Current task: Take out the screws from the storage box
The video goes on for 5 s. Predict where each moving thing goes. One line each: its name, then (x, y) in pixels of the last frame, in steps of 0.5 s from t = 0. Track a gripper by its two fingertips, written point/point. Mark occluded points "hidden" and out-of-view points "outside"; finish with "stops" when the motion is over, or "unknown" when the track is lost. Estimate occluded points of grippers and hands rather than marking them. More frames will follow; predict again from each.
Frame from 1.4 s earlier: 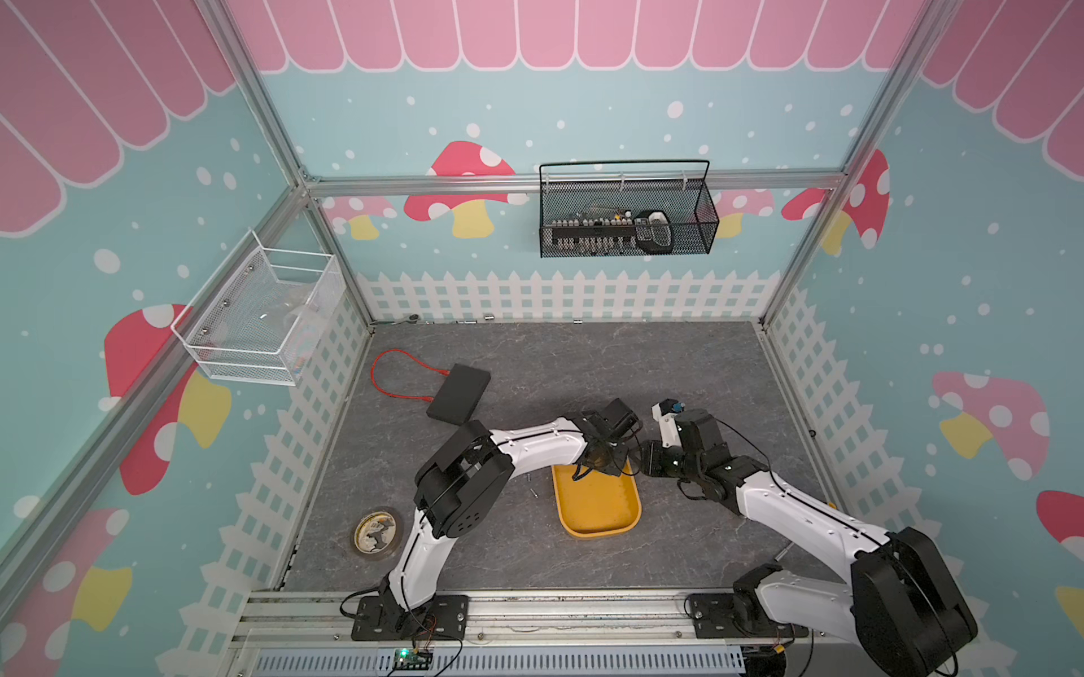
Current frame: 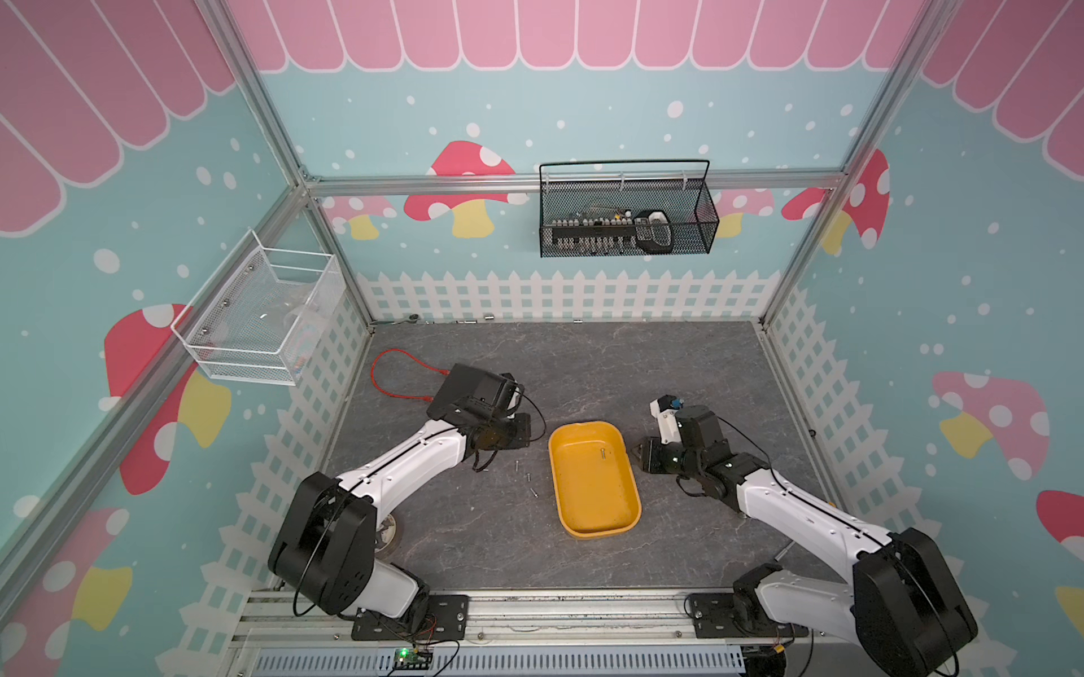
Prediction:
robot's left gripper: (524, 435)/(525, 435) (522, 455)/(524, 454) (564, 418)/(575, 418) (603, 457)/(613, 460) (598, 457)/(612, 461) (603, 456)/(614, 460) (610, 452)/(616, 454) (613, 452)/(614, 453) (600, 412)/(601, 413) (526, 435)/(527, 435) (527, 452)/(528, 452)

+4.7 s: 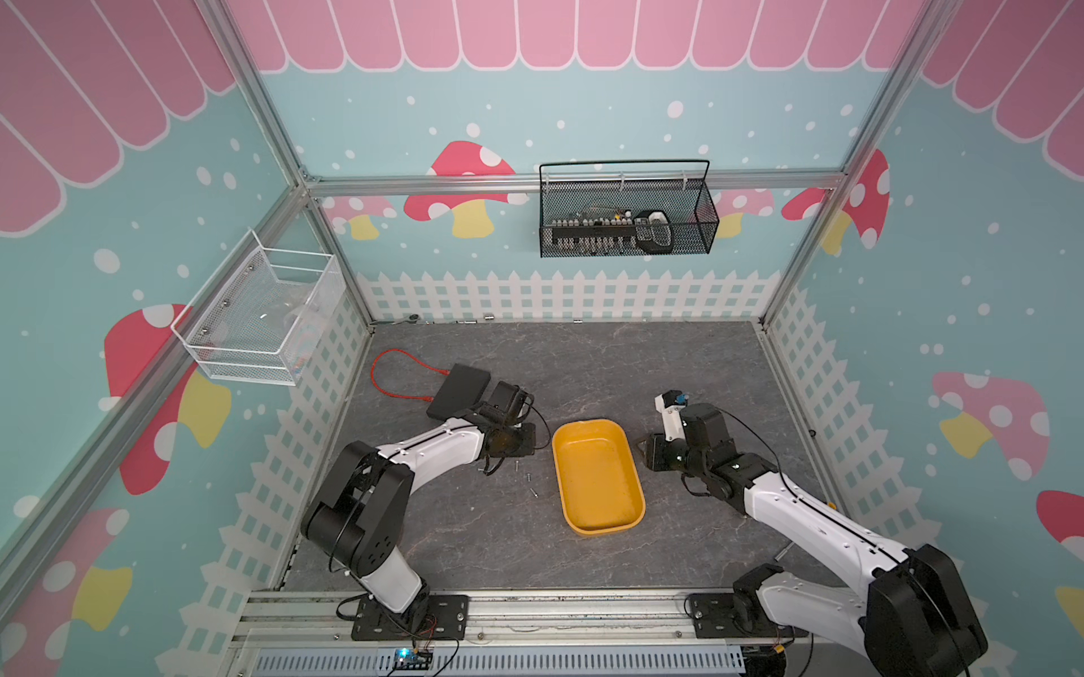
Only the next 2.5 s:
robot's left gripper: (526, 444)/(527, 444) (522, 453)/(534, 452) (487, 385)/(513, 384) (445, 419)/(470, 419) (432, 396)/(472, 398) (426, 403)/(467, 403)
robot's right gripper: (633, 443)/(646, 443) (630, 441)/(647, 440) (642, 388)/(681, 384) (689, 404)/(733, 396) (696, 411)/(741, 408) (697, 409)/(742, 406)

